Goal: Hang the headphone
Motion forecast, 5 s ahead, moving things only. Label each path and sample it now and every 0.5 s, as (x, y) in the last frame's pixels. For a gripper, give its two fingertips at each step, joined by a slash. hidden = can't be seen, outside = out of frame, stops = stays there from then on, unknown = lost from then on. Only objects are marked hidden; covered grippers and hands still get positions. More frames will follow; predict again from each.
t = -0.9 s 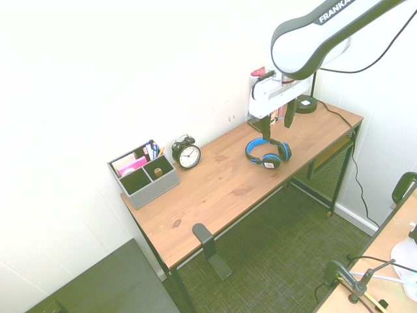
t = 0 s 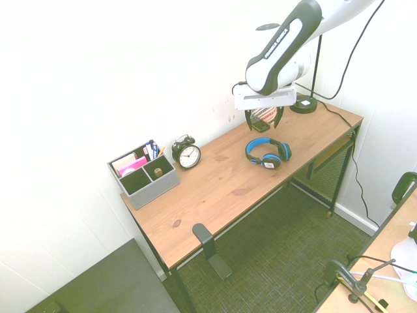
blue and black headphones: (268, 153) (268, 153) (268, 153) (267, 152) (265, 151) (266, 141) (264, 157) (248, 208) (242, 260) hidden hidden
robot gripper: (251, 130)/(275, 128) (238, 140)/(261, 140) (237, 145)/(257, 146) (241, 147)/(254, 147) (244, 147)/(249, 147) (244, 136)/(247, 136) (235, 160)/(238, 158) (219, 220)/(223, 218) (216, 264)/(220, 261) (207, 276)/(210, 273) (205, 273)/(212, 267)

